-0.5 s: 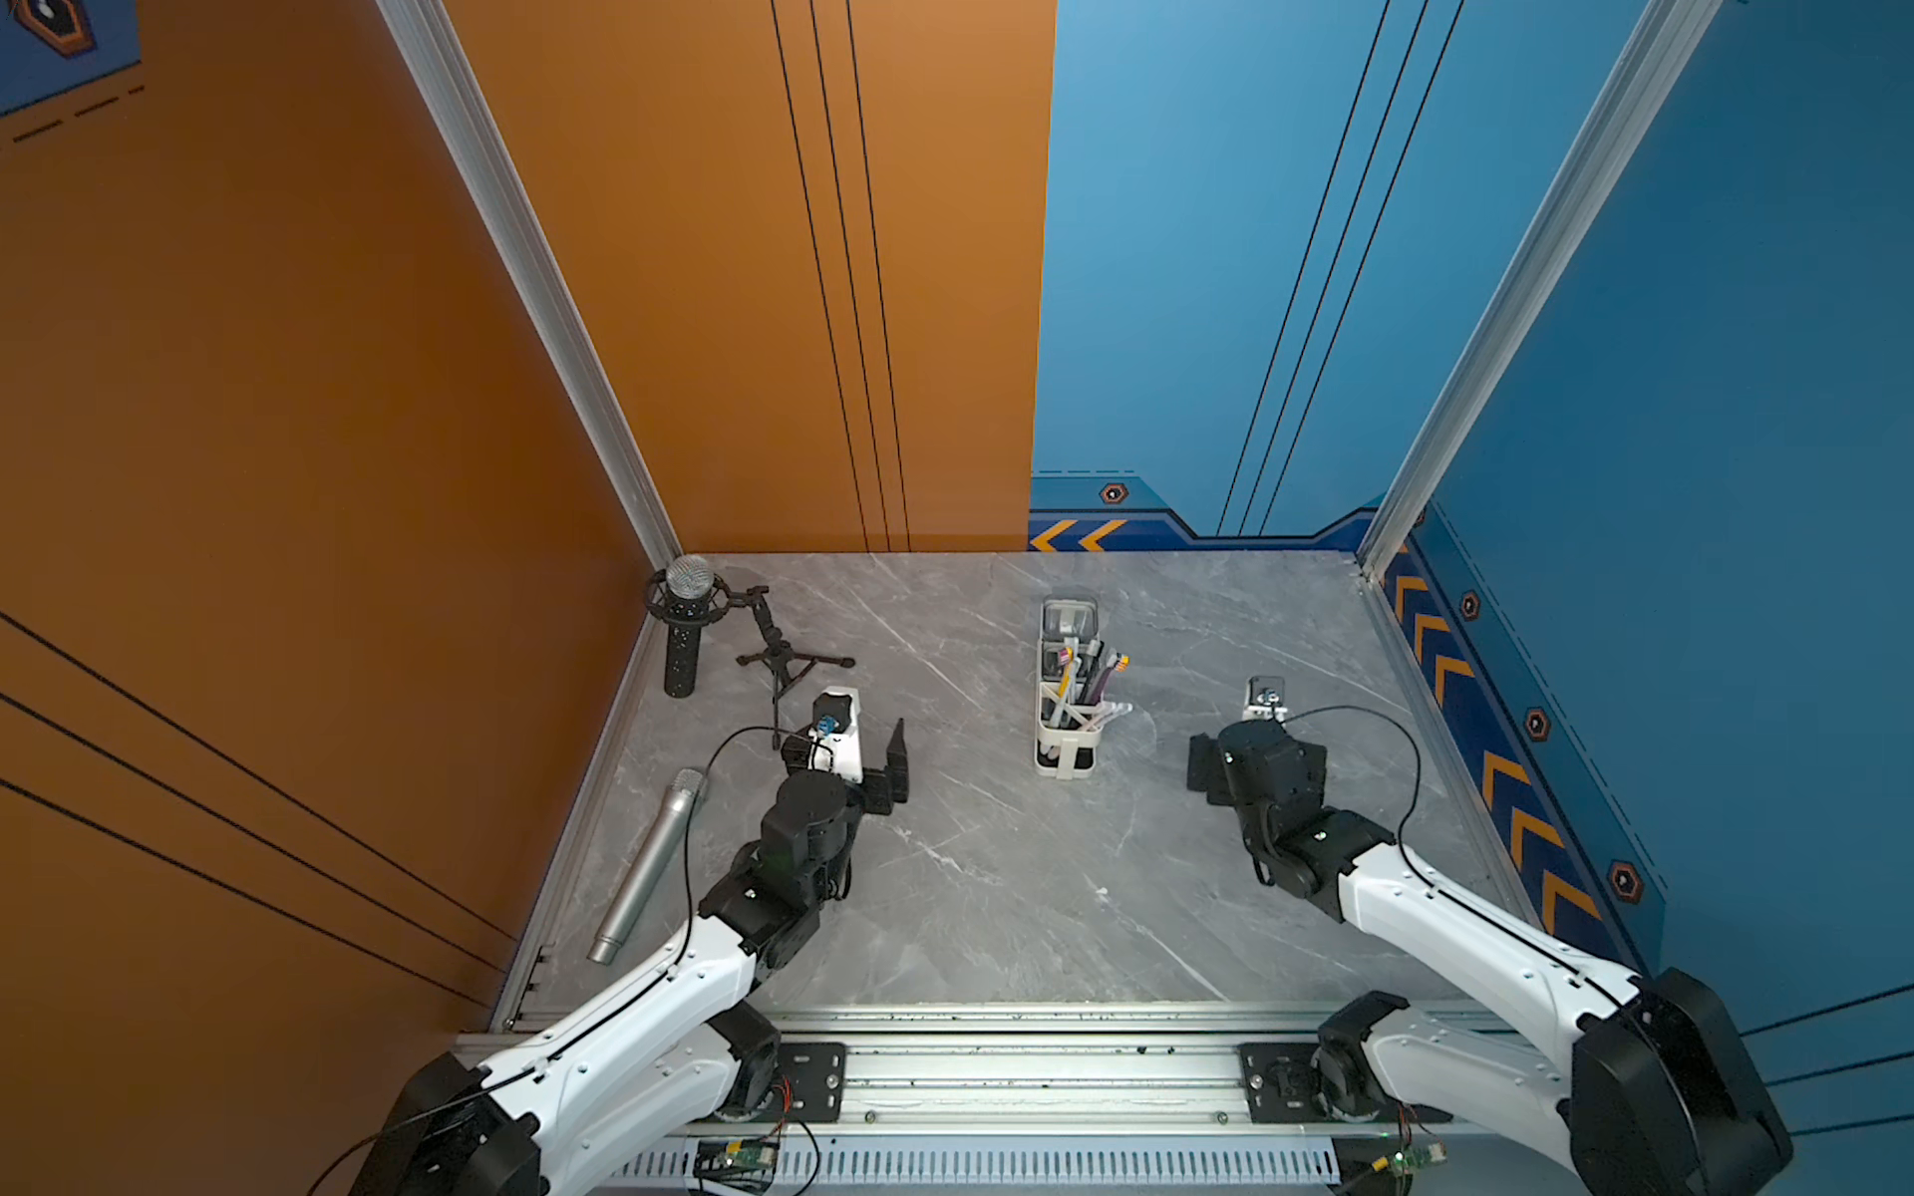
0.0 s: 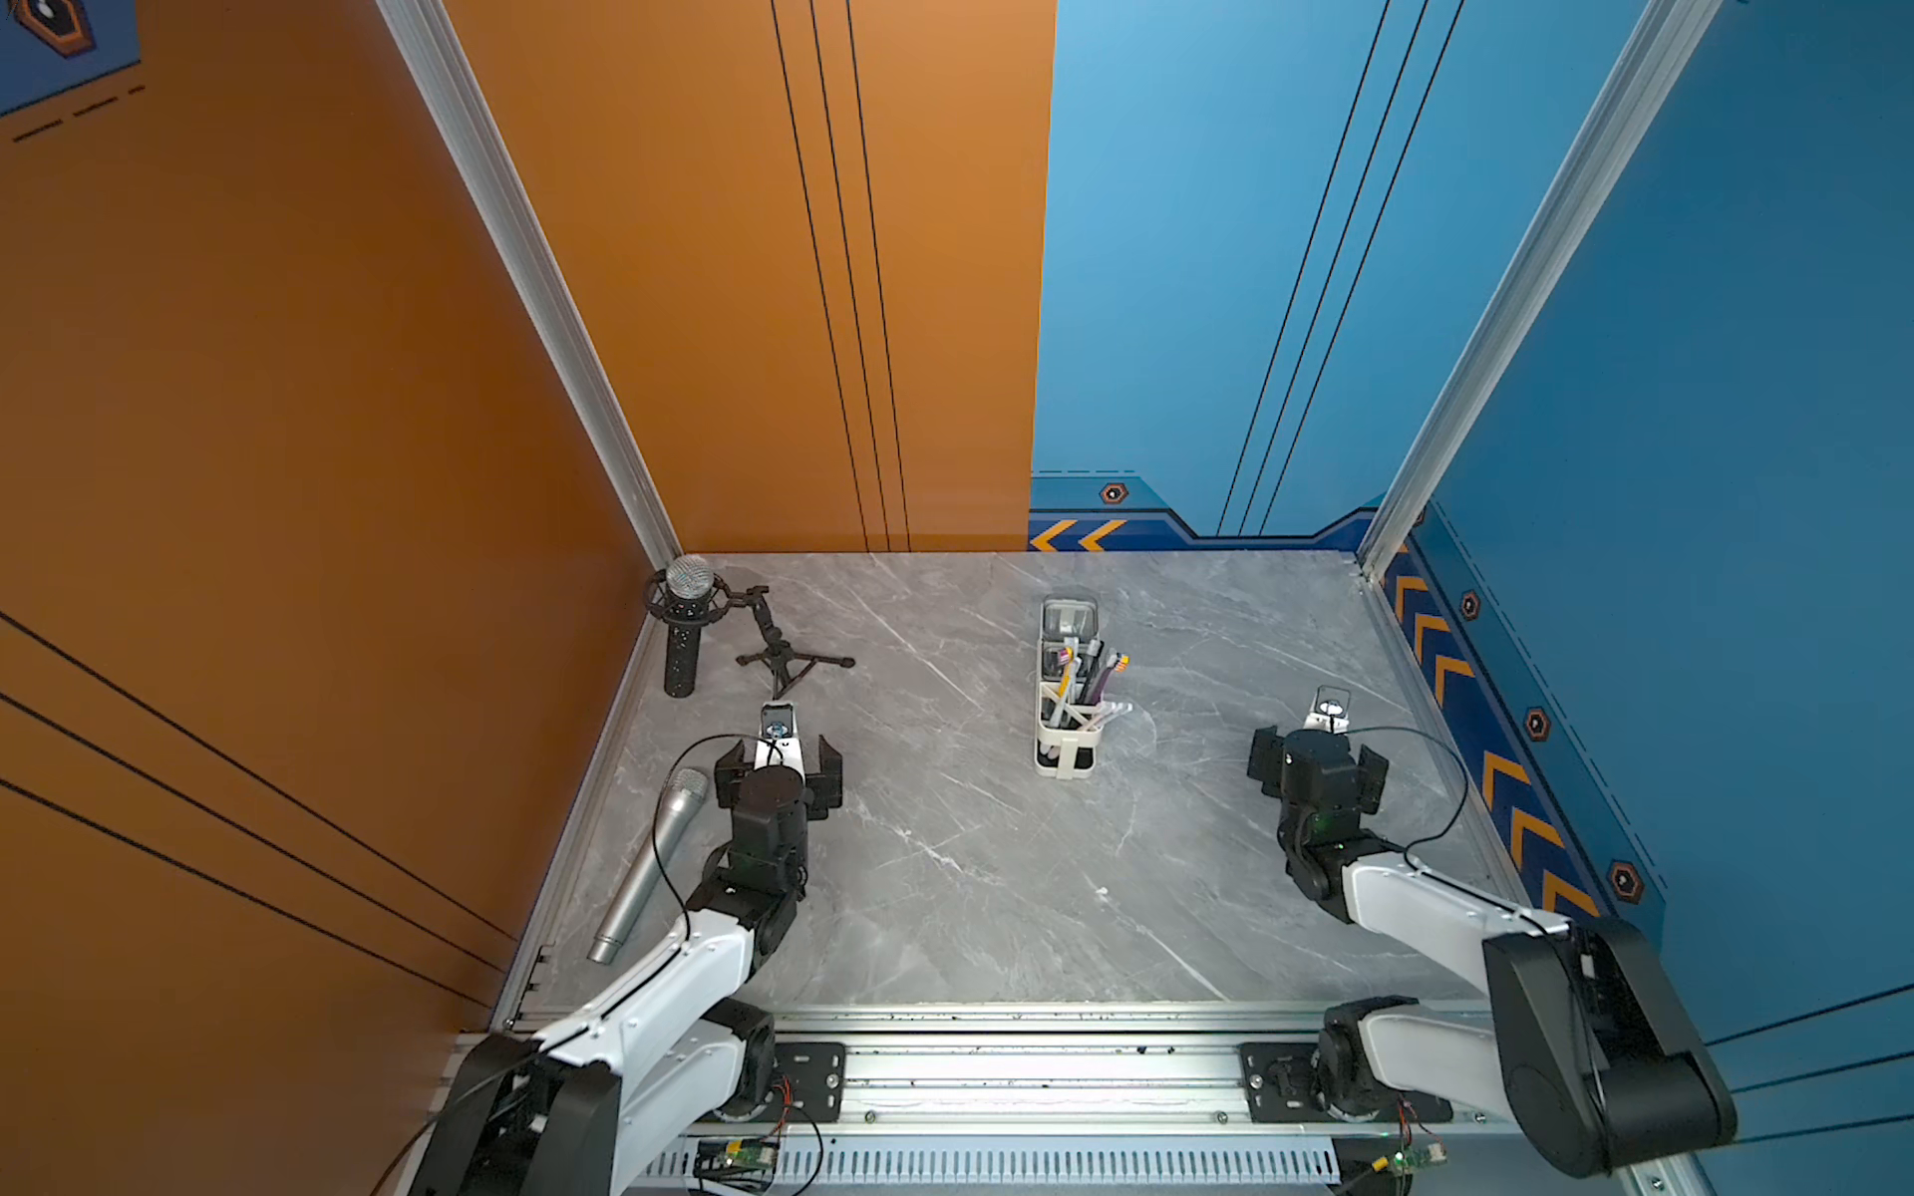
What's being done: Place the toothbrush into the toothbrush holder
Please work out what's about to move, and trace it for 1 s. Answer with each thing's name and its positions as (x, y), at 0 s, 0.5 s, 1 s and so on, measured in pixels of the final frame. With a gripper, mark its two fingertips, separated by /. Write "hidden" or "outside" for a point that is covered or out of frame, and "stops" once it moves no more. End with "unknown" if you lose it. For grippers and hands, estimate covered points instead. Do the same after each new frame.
robot's right gripper: (1278, 730)/(1360, 749) (1253, 726)/(1330, 738) (1249, 716)/(1326, 726)

